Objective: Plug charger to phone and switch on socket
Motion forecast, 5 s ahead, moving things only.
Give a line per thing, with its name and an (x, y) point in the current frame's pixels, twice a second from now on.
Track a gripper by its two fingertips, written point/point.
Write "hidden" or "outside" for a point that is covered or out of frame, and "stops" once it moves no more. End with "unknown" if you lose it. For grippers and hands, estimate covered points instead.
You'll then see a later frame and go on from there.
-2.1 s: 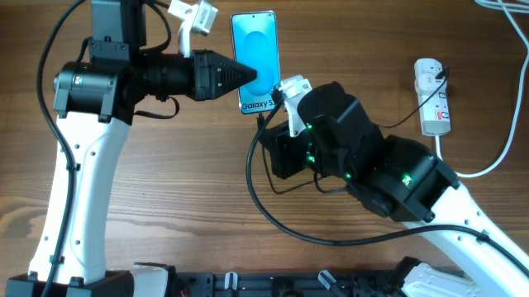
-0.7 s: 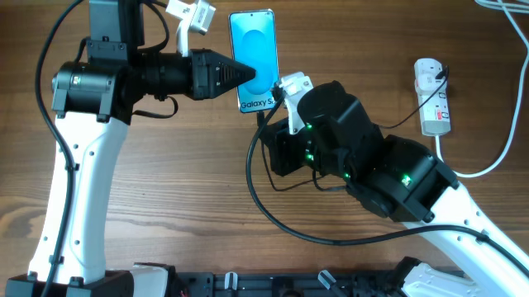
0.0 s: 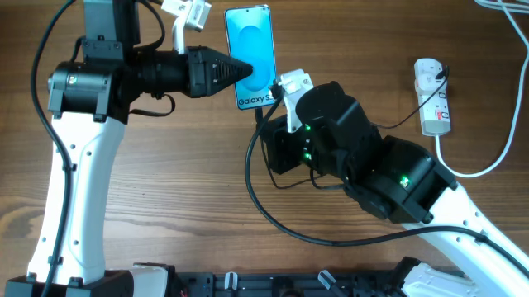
blue-screen Galaxy phone: (251, 57) (250, 61) (256, 77) (268, 92) (265, 110) (266, 122) (269, 130) (270, 133) (274, 135) (273, 137) (272, 140)
black charger cable: (336, 146) (336, 148) (338, 151) (341, 154) (341, 158) (342, 160) (343, 161) stops
robot's left gripper: (249, 70)/(250, 70) (248, 73)/(248, 73) (254, 86)/(255, 86) (265, 99)/(265, 99) (263, 117)/(264, 117) (264, 130)/(265, 130) (268, 137)/(268, 136) (268, 139)/(269, 139) (271, 141)/(271, 141) (272, 143)/(274, 143) (265, 145)/(274, 143)
robot's right gripper: (260, 126)/(261, 125) (256, 136)/(280, 127) (251, 157)/(295, 143) (249, 160)/(293, 148) (259, 154)/(305, 146) (265, 151)/(310, 145) (266, 154)/(312, 147) (268, 156)/(314, 150) stops

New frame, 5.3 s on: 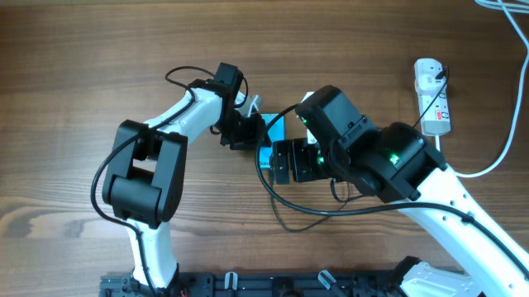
robot's left gripper: (257, 148)/(271, 146) (217, 128)/(251, 122) (193, 97)/(233, 87) stops
robot's right gripper: (273, 162)/(318, 155) (355, 123)/(404, 132) (478, 67)/(515, 98) (472, 86)/(498, 117) (454, 92)/(479, 120) (446, 92)/(475, 118) (446, 93)/(475, 118) (442, 96)/(470, 122) (466, 98)/(496, 130) (418, 109)/(465, 132) (406, 191)/(454, 210)

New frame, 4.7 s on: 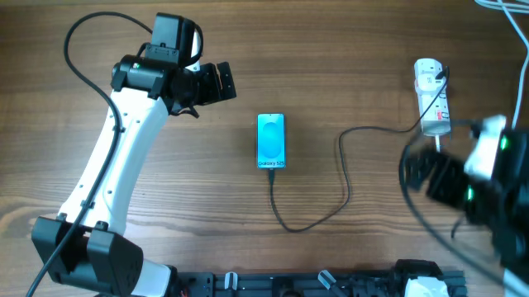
robot's right gripper: (408, 161)/(455, 180) (406, 191)/(454, 210) (409, 184)/(457, 203) (385, 149)/(435, 143) (366, 168)/(412, 152) (358, 165)/(402, 146) (358, 161)/(402, 144) (365, 158)/(409, 148) stops

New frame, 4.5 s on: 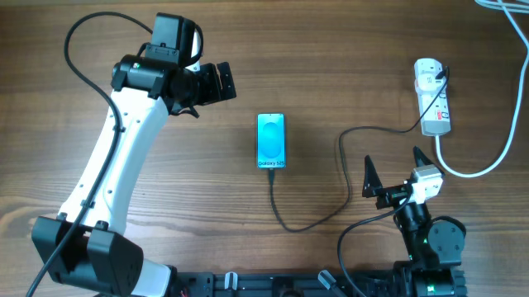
robot's left gripper: (192, 98)/(233, 87) (192, 98)/(233, 87) (188, 106)/(229, 95) (178, 148)/(219, 139) (179, 149)/(220, 153) (175, 161)/(215, 173) (169, 155)/(210, 166) (159, 155)/(201, 162) (138, 157)/(183, 157) stops

